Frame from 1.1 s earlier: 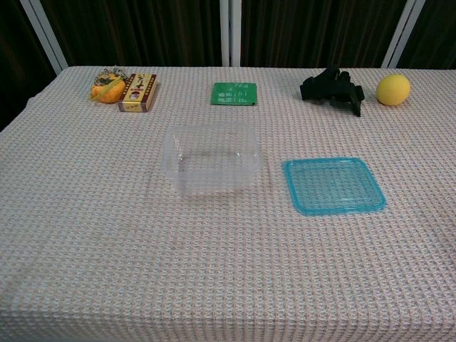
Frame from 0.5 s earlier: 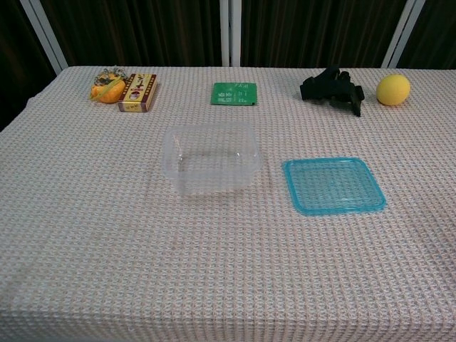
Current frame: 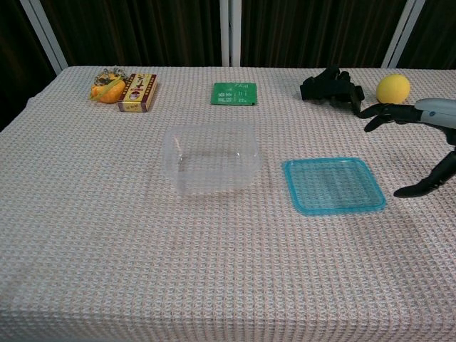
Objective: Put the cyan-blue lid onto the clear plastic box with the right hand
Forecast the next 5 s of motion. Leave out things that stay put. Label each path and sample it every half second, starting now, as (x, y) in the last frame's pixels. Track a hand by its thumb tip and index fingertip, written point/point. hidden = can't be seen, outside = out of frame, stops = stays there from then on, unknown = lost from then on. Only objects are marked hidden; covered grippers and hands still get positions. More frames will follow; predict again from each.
cyan-blue lid: (333, 185) (334, 186) (332, 186) (341, 179) (333, 146) (268, 125) (217, 143) (212, 146) stops
right robot hand: (395, 194)/(365, 130) (345, 211)/(318, 151) (337, 214)/(315, 154) (346, 208)/(323, 149) (340, 175)/(314, 117) (272, 152)/(253, 97) (216, 168)/(208, 118) (209, 171)/(205, 121) (209, 172)/(206, 122) (213, 172)/(207, 117) (213, 177)/(200, 116)

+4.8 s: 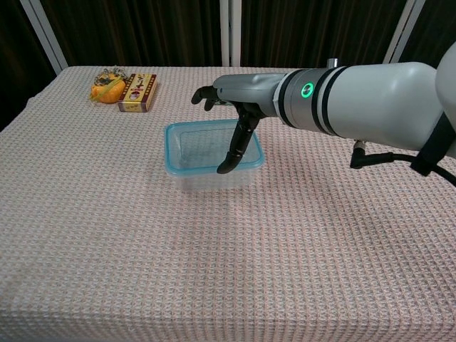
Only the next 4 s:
right robot hand: (218, 172)/(207, 110) (207, 184)/(189, 124) (202, 194)/(183, 133) (203, 194)/(181, 131) (214, 223)/(183, 156) (219, 241)/(184, 172) (244, 177)/(221, 116) (252, 179)/(235, 127) (276, 156)/(260, 99)

